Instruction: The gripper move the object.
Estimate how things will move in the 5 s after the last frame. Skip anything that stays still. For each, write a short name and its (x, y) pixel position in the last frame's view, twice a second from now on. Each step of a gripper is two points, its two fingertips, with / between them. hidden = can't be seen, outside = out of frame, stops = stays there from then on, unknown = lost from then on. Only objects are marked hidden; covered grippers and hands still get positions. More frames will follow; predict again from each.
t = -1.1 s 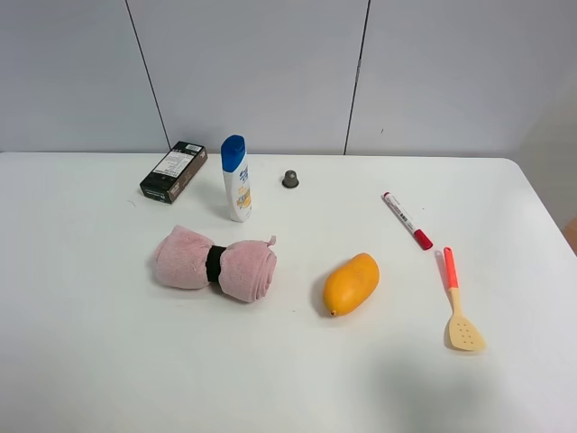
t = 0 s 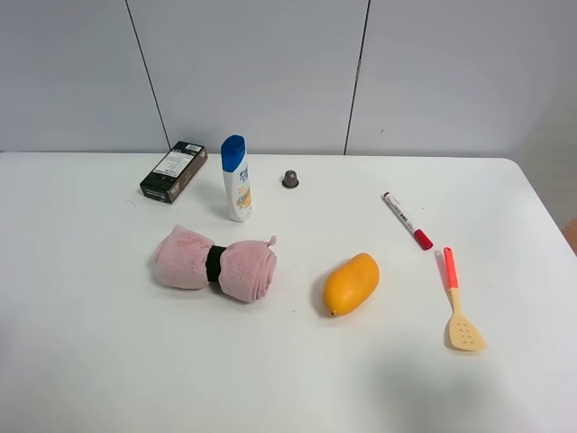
rolled pink towel with black band: (215, 264) (215, 264) (215, 264) (215, 264) (215, 264) (216, 264) (217, 270) (226, 266) (263, 231) (337, 215) (359, 220)
black robot gripper: outside outside outside (178, 265)/(177, 257) (220, 279)/(217, 250) (221, 300)/(219, 251) (230, 295)/(225, 264) (240, 285)/(236, 265) (286, 246)/(278, 229) (358, 228)/(352, 212) (378, 233)/(371, 215)

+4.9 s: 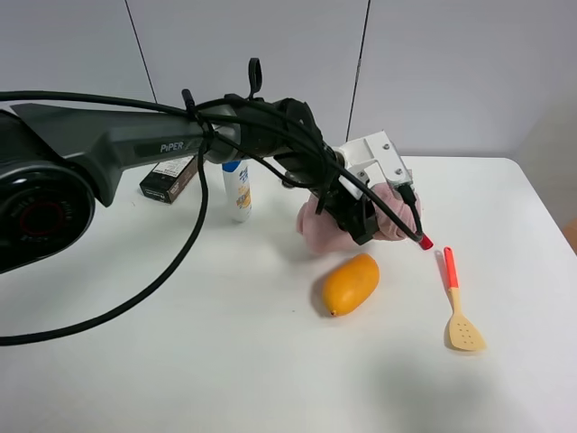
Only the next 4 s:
rolled pink towel with black band: (359, 217) (358, 230) stops
black robot gripper: (376, 233)/(371, 216) (387, 232)/(376, 209) (397, 202)/(390, 189) (345, 144)/(343, 140) (182, 82)/(182, 78) outside outside outside outside

